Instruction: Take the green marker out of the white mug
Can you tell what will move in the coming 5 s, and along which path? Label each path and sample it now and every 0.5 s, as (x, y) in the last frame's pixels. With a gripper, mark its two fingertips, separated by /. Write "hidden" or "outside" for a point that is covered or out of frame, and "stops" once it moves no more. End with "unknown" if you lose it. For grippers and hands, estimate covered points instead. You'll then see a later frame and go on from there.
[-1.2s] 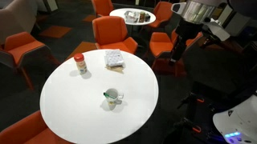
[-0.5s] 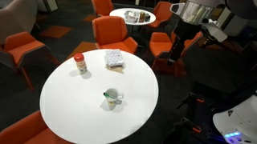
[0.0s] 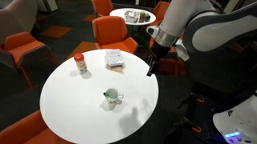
green marker: (110, 96) (110, 96) (110, 96) (110, 96) (110, 96) (110, 96) (110, 96) (109, 95) (119, 82) (130, 78) (138, 76)
gripper: (148, 64)/(148, 75) (133, 76)/(135, 85) (124, 83)/(126, 89) (118, 88)/(119, 92) (115, 91)/(116, 95) (112, 94)/(113, 96) (111, 95)/(111, 96) (109, 95)/(109, 95) (118, 82)/(118, 82) (135, 77)/(135, 77) (139, 76)/(139, 76)

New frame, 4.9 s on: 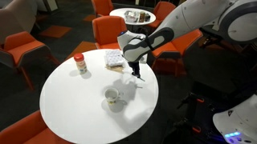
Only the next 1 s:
gripper: (139, 77)/(139, 77) (137, 72)/(137, 72) (131, 70)/(132, 74)

